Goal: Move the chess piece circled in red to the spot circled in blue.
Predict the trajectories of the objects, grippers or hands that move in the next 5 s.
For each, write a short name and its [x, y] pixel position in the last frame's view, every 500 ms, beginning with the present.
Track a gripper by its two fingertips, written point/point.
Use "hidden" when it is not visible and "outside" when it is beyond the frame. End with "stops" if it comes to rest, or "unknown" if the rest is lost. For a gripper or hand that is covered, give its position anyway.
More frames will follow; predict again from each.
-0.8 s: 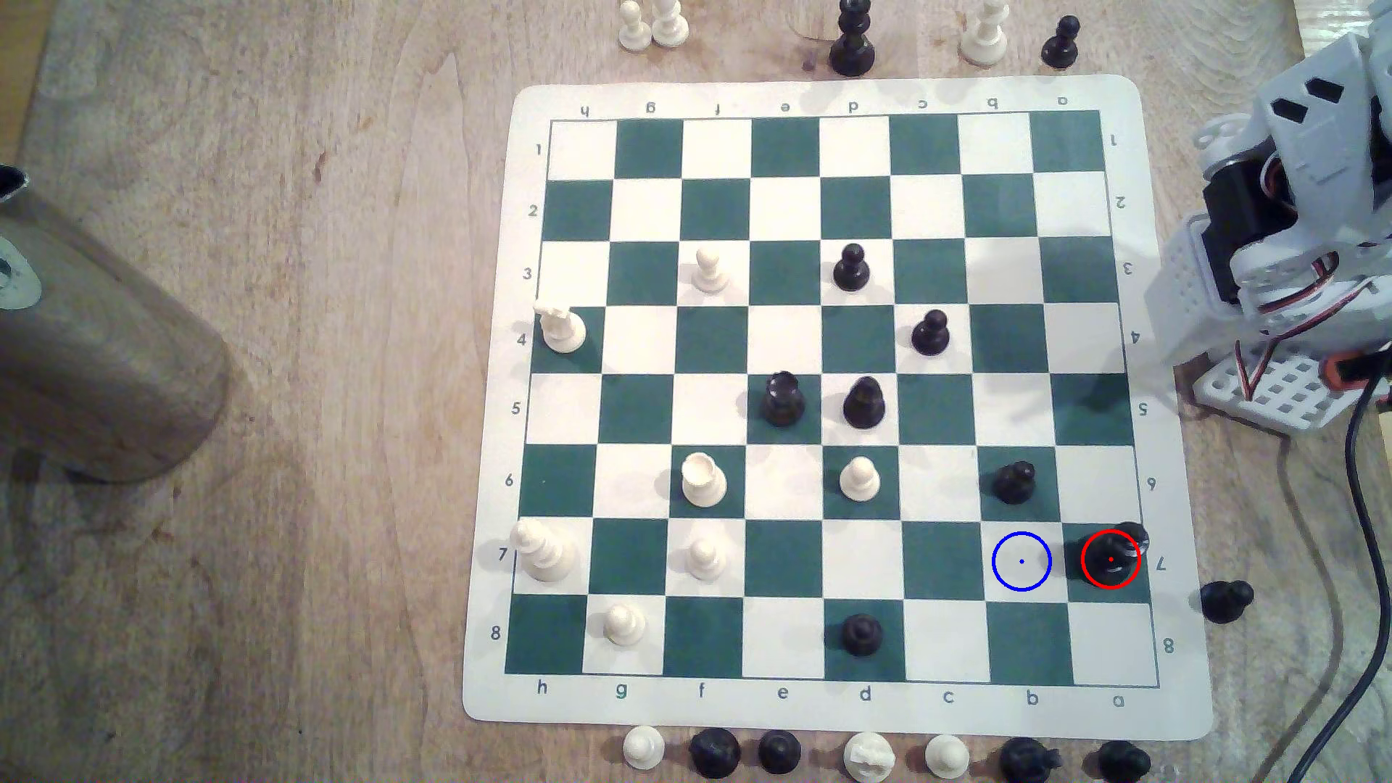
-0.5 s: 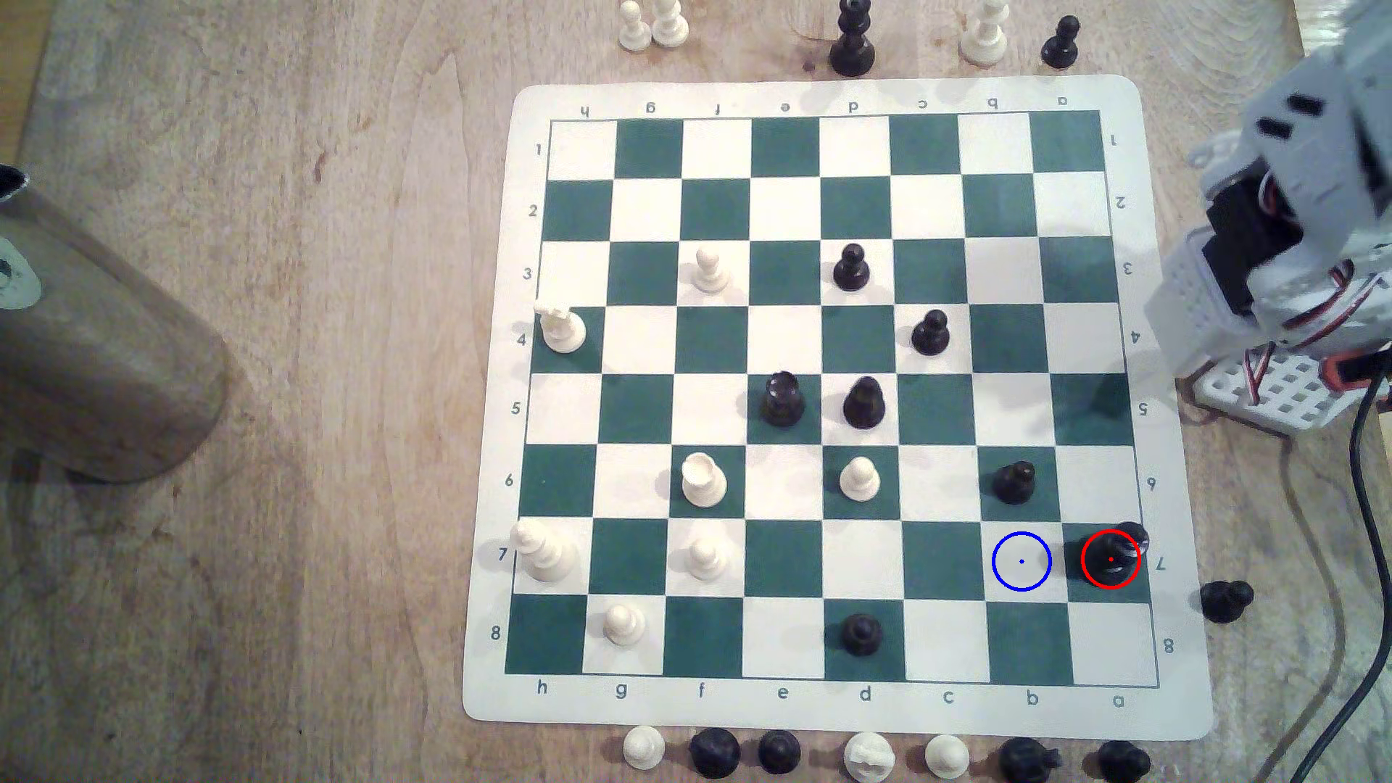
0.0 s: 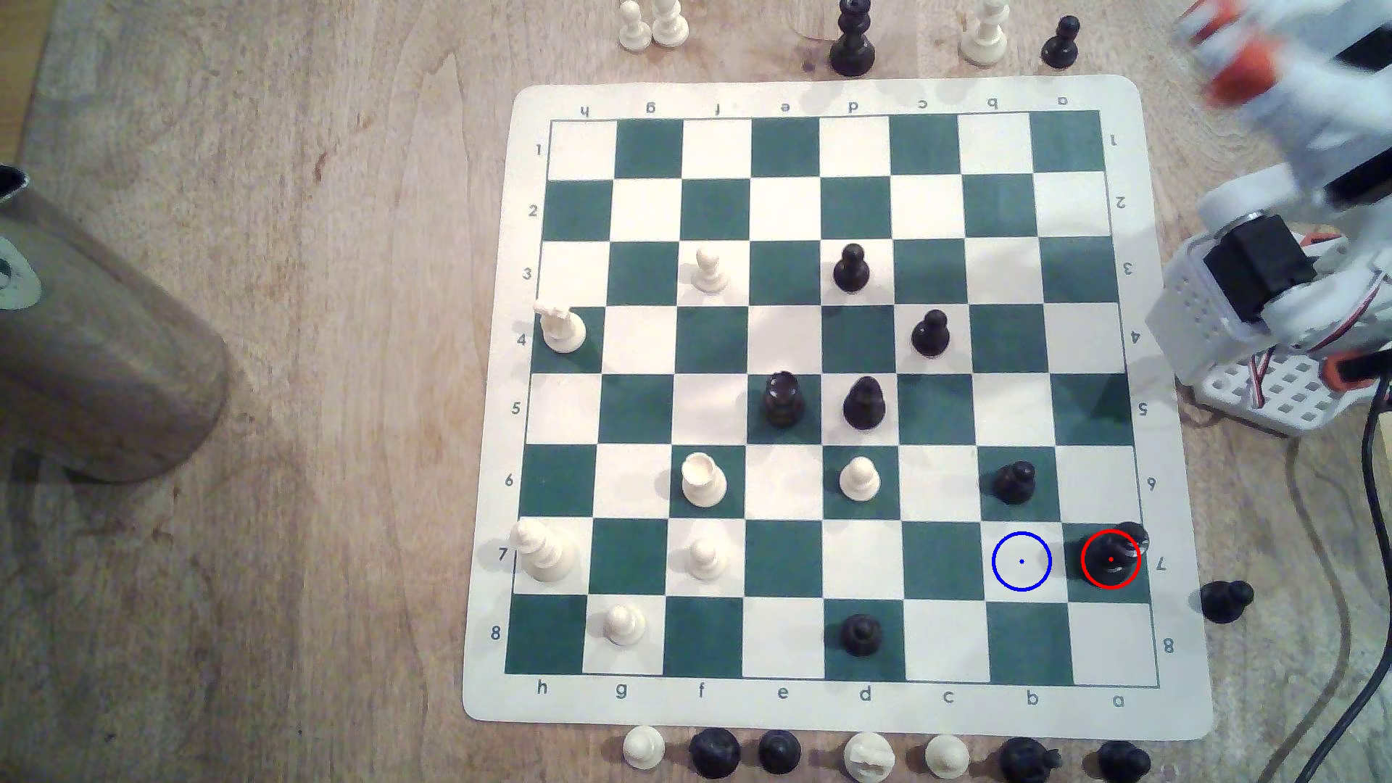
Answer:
gripper: [1151, 85]/[1152, 86] [1015, 312]/[1026, 330] [1049, 413]/[1097, 463] [1083, 486]/[1132, 519] [1113, 508]/[1159, 536] [1104, 522]/[1142, 546] [1106, 531]/[1133, 547] [1121, 534]/[1141, 545] [1151, 555]/[1173, 568] [1039, 560]/[1058, 576] [1033, 537]/[1050, 552]

